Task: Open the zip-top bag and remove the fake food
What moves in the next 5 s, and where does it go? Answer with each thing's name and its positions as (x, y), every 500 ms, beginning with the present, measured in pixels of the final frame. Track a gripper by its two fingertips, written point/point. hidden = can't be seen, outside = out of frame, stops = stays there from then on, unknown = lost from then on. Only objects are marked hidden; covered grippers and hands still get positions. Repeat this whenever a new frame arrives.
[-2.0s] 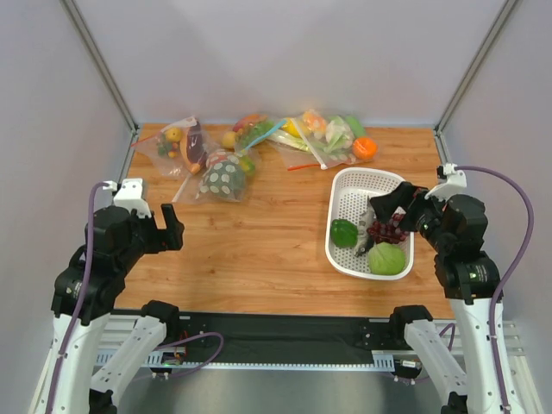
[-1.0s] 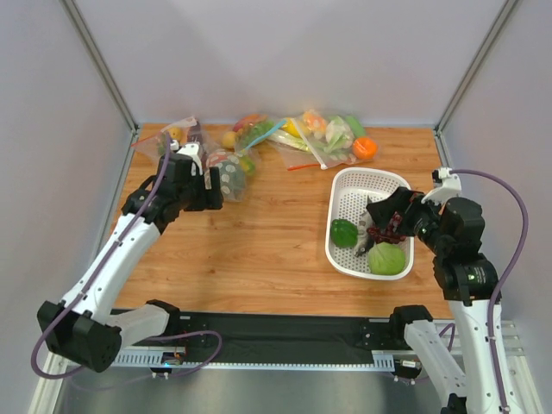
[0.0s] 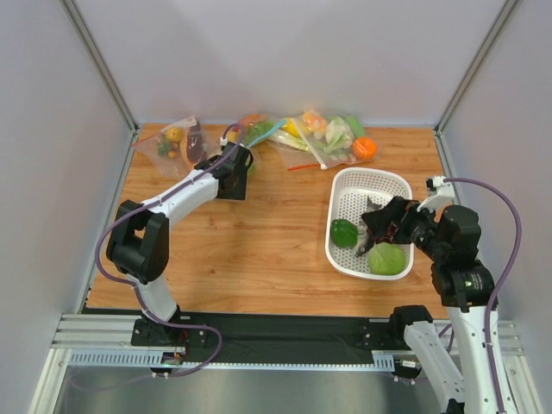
polka-dot zip-top bag of fake fruit: (222, 176) (224, 184) (235, 208) (240, 222) (245, 232) (249, 240) (249, 241) (249, 241) (255, 239) stops
robot's left gripper: (223, 195)/(238, 195) (226, 206)/(226, 206) (221, 234)/(221, 234) (228, 254)/(228, 254) (257, 261)/(257, 261) (272, 260)/(276, 261) (229, 242)/(251, 247) (206, 256)/(231, 257) (209, 267)/(230, 266) (219, 273)/(236, 271) (230, 273)/(230, 273)
robot's right gripper: (363, 214)/(390, 216) (361, 217)/(387, 219) (345, 218)/(369, 218) (293, 232)/(317, 227) (268, 254)/(291, 248) (280, 250)/(302, 248) (272, 260)/(295, 255) (272, 258)/(273, 258) (284, 247)/(284, 247) stops

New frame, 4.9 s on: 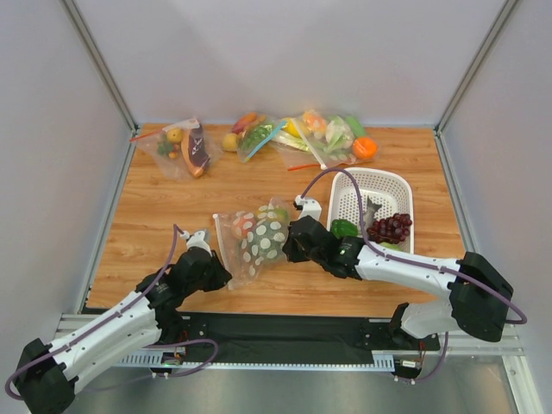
polka-dot zip-top bag of fake fruit: (254, 240) (254, 233) (255, 228) (255, 226) (257, 225) (254, 225) (258, 229) (259, 232) (257, 236) (255, 238) (255, 240)
robot's left gripper: (228, 275)/(230, 275) (230, 256)/(230, 256) (229, 242)/(229, 242) (234, 241)/(234, 241) (239, 237)/(239, 237) (240, 237)/(240, 237) (236, 238)/(241, 235) (238, 224)/(251, 220) (236, 216)/(251, 213) (240, 215)/(240, 215) (242, 217)/(242, 217)
robot's right gripper: (283, 248)/(284, 248) (278, 248)/(300, 244) (259, 256)/(284, 240) (240, 269)/(262, 249) (229, 267)/(249, 248) (240, 252)/(241, 251) (255, 249)/(255, 249) (260, 256)/(260, 256) (262, 268)/(262, 268) (264, 271)/(279, 256) (245, 253)/(265, 234)

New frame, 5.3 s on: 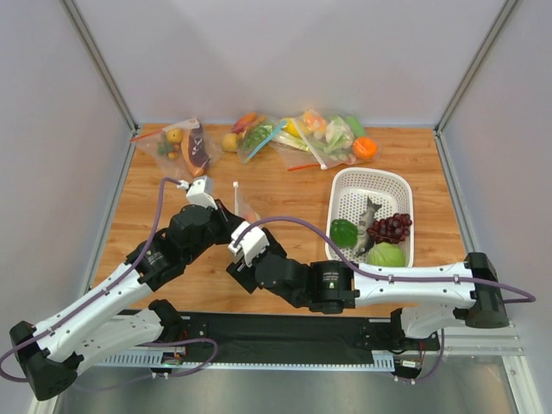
polka-dot zip-top bag of fake fruit: (255, 241) (257, 244) (265, 254) (279, 266) (292, 279) (294, 290) (296, 289) (295, 293) (297, 297) (293, 290) (280, 265)
robot's left gripper: (244, 219)/(244, 219) (247, 222)/(247, 222) (237, 223)/(256, 224) (239, 216)/(257, 226) (269, 221)/(277, 238) (279, 226)/(278, 241) (280, 229)/(279, 241) (274, 223)/(277, 238) (279, 230)/(279, 240) (278, 241)/(278, 241) (265, 236)/(265, 236)
robot's right gripper: (236, 266)/(255, 245) (243, 255)/(254, 244) (264, 252)/(264, 251) (291, 258)/(291, 258) (292, 270)/(292, 269) (293, 275)/(293, 275) (294, 277)/(294, 277) (291, 280)/(291, 280) (292, 282)/(292, 282) (291, 282)/(291, 282) (296, 276)/(305, 265)

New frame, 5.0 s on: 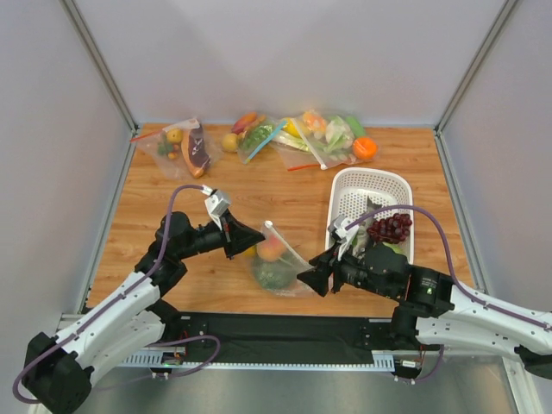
polka-dot zip-top bag of fake fruit: (279, 263) (279, 266) (279, 270) (276, 273) (275, 273) (274, 273) stops
robot's left gripper: (265, 236)/(265, 236) (262, 247)/(262, 247) (256, 251)/(256, 251) (254, 256)/(254, 256) (253, 257)/(253, 257) (253, 259)/(253, 259) (248, 248)/(254, 260) (255, 238)/(261, 254) (263, 250)/(263, 251) (263, 255)/(263, 255) (263, 257)/(263, 257)
robot's right gripper: (297, 275)/(308, 262) (285, 255)/(299, 239) (262, 241)/(272, 230) (244, 248)/(252, 239) (240, 249)/(247, 241) (245, 238)/(246, 237) (252, 236)/(253, 234) (254, 238)/(256, 236) (258, 242)/(259, 241) (264, 245)/(271, 234) (258, 250)/(262, 242)

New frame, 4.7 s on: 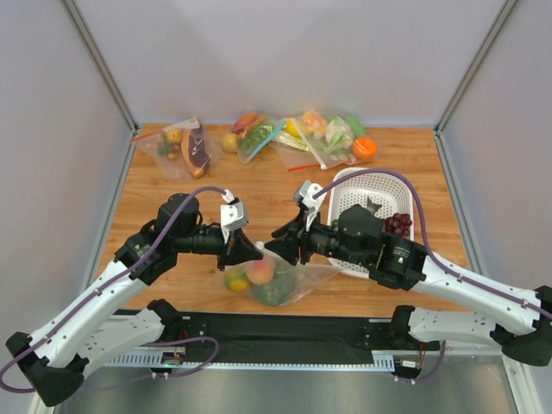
polka-dot zip-top bag of fake fruit: (273, 277) (273, 277) (273, 278) (273, 278) (272, 276) (269, 273) (261, 265) (252, 257) (245, 252) (245, 251) (250, 252)
robot's left gripper: (263, 256)/(263, 256) (263, 257)/(263, 257) (263, 257)/(263, 257) (262, 255)/(262, 255) (260, 250)/(260, 250) (257, 243)/(257, 243) (247, 229)/(247, 229) (233, 218)/(233, 218) (220, 213)/(220, 213) (217, 213)/(217, 213) (227, 215)/(227, 215)
robot's right gripper: (265, 244)/(271, 234) (256, 251)/(259, 244) (256, 247)/(256, 246) (257, 246)/(258, 245) (260, 249)/(261, 248) (265, 250)/(265, 249) (267, 252)/(268, 251) (274, 257)/(275, 256) (285, 264)/(285, 263) (293, 267)/(294, 266) (293, 274)/(306, 261)

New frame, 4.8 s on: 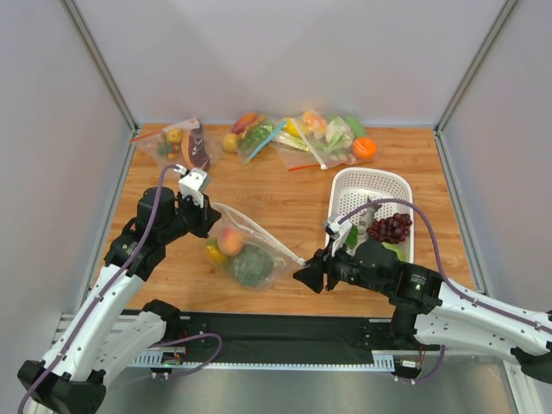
polka-dot zip-top bag of fake fruit: (248, 251) (254, 256) (259, 261) (263, 259) (269, 252) (280, 245) (278, 240) (274, 237) (273, 236) stops
robot's left gripper: (221, 214)/(221, 214) (238, 222)/(238, 222) (245, 230)/(245, 230) (245, 230)/(245, 230) (228, 218)/(238, 226) (236, 220)/(246, 229) (233, 219)/(243, 229) (238, 224)/(248, 232) (241, 228)/(251, 236) (246, 232)/(246, 232) (246, 217)/(246, 217)
robot's right gripper: (293, 275)/(303, 265) (284, 258)/(301, 243) (268, 247)/(286, 233) (270, 246)/(273, 244) (272, 225)/(272, 225) (275, 219)/(275, 219) (276, 212)/(276, 212) (271, 208)/(271, 208) (269, 209)/(269, 209) (276, 211)/(276, 211) (299, 209)/(299, 208)

